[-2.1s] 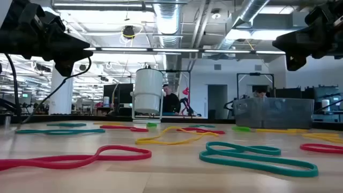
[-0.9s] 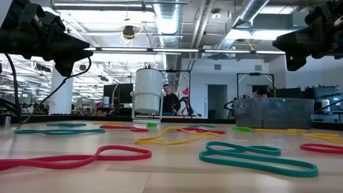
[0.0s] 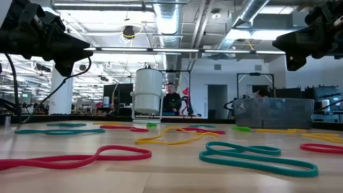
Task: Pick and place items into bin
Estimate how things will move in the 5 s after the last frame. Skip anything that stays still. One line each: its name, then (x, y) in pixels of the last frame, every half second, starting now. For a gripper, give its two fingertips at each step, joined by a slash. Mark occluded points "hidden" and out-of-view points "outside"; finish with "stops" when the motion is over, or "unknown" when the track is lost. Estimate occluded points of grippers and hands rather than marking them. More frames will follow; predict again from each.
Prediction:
robot's left gripper: (92, 54)/(89, 48) (92, 54)/(89, 48) (92, 54)/(89, 48) (92, 54)/(89, 48) (92, 54)/(89, 48) (93, 55)/(91, 49) (95, 52)/(95, 48) (92, 17)/(93, 12) (112, 35)/(115, 32) (114, 45)/(117, 43) (114, 45)/(117, 43)
robot's right gripper: (275, 42)/(272, 46) (275, 42)/(272, 46) (275, 42)/(272, 46) (275, 42)/(272, 46) (275, 42)/(272, 46) (274, 42)/(271, 44) (268, 28)/(268, 29) outside (247, 74)/(246, 75) (284, 113)/(278, 115) (288, 135)/(283, 133)

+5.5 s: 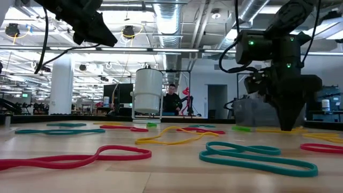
yellow rubber band: (281, 130) (276, 114) (265, 74) (256, 71) (251, 97) hidden hidden hidden hidden hidden hidden
robot's left gripper: (114, 45)/(117, 42) (114, 45)/(117, 42) (114, 45)/(117, 43) (114, 46)/(117, 43) (109, 52)/(112, 50) (109, 52)/(111, 50) (109, 52)/(112, 50) (109, 52)/(112, 50) (107, 56)/(110, 53) (108, 99)/(111, 99) (112, 122)/(116, 123)
robot's right gripper: (289, 134)/(288, 134) (272, 103)/(272, 103) (250, 33)/(250, 33) (246, 43)/(246, 43) (252, 82)/(252, 82) (264, 104)/(264, 104) (256, 101)/(256, 101) (269, 95)/(269, 95) (252, 45)/(251, 48) (259, 27)/(256, 31) (262, 41)/(258, 45)

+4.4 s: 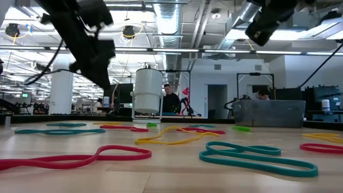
yellow rubber band: (108, 123) (107, 123) (110, 119) (126, 102) (153, 56) (151, 51) (138, 59) (131, 61) (131, 61) (138, 65) (145, 69)
robot's left gripper: (106, 91)/(109, 91) (113, 118)/(117, 119) (112, 127)/(114, 128) (132, 95)/(132, 95) (160, 19)/(160, 19) (150, 28)/(150, 28) (147, 29)/(147, 29) (142, 32)/(142, 32) (144, 30)/(144, 30) (149, 24)/(149, 24) (149, 25)/(149, 25)
robot's right gripper: (258, 25)/(255, 30) (262, 37)/(258, 41) (256, 49)/(253, 53) (256, 47)/(253, 52) (235, 52)/(232, 55) (170, 28)/(171, 29) (151, 26)/(152, 27) (147, 27)/(148, 28) (147, 30)/(148, 30) (147, 30)/(147, 30) (148, 34)/(148, 34)

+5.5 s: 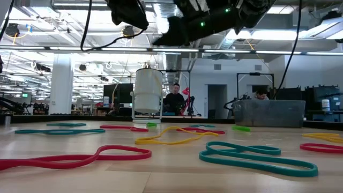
yellow rubber band: (152, 72) (207, 81) (234, 88) (244, 109) hidden hidden hidden hidden hidden hidden hidden
yellow rubber band: (326, 138) (326, 138) (326, 138) (326, 138) (326, 138) (326, 138) (326, 138) (325, 138) (324, 138) (324, 138) (315, 131)
robot's right gripper: (154, 45)/(154, 45) (221, 44)/(221, 44) (244, 70)/(244, 70) (247, 104)/(247, 104) (247, 108)/(248, 107) (252, 84)/(254, 84) (279, 47)/(276, 50) (318, 77)/(311, 80) (310, 132)/(305, 132) (311, 136)/(306, 136) (294, 135)/(293, 135)

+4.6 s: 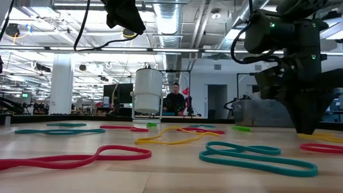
yellow rubber band: (324, 138) (306, 121) (261, 70) hidden hidden hidden hidden hidden hidden hidden hidden
robot's left gripper: (143, 33)/(145, 30) (143, 33)/(145, 31) (143, 33)/(145, 30) (143, 33)/(145, 30) (143, 33)/(144, 31) (143, 33)/(144, 31) (143, 33)/(144, 31) (130, 43)/(131, 42) (125, 53)/(126, 51) stops
robot's right gripper: (306, 136)/(301, 135) (285, 130)/(285, 130) (245, 54)/(245, 54) (256, 65)/(256, 65) (257, 101)/(257, 101) (258, 119)/(258, 119) (251, 107)/(251, 107) (230, 44)/(231, 45) (233, 20)/(230, 24) (200, 78)/(197, 80) (175, 117)/(173, 118)

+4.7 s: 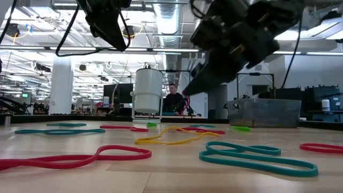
yellow rubber band: (176, 136) (176, 136) (176, 136) (176, 136) (176, 132) (197, 102) (247, 70) (248, 101) hidden hidden hidden
robot's right gripper: (187, 93)/(184, 95) (175, 123)/(173, 124) (178, 128)/(177, 128) (181, 133)/(180, 133) (178, 131)/(178, 131) (204, 61)/(203, 61) (249, 44)/(249, 44) (246, 78)/(246, 78) (247, 100)/(247, 100) (245, 104)/(246, 103) (244, 79)/(245, 79)

